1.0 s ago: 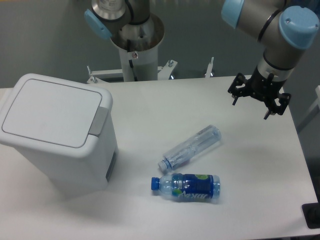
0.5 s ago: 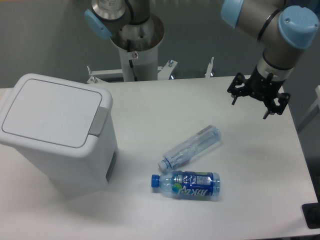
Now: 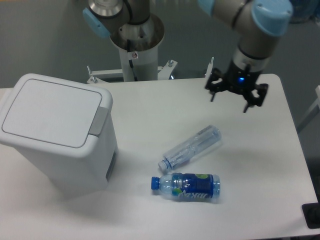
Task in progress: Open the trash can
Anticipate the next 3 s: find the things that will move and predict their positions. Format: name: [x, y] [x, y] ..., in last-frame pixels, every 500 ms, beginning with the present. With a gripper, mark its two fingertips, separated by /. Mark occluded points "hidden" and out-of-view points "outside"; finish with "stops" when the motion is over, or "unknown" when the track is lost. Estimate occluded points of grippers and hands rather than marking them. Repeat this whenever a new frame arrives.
white trash can lid: [52, 113] [52, 113] [52, 113] [52, 113] [46, 108] [21, 90] [14, 85]
black robot gripper: [211, 101]/[245, 113] [179, 112]/[217, 116] [136, 124]/[175, 127] [106, 127]/[145, 132] [99, 128]/[137, 132] [99, 130]/[138, 134] [118, 133]/[159, 136]

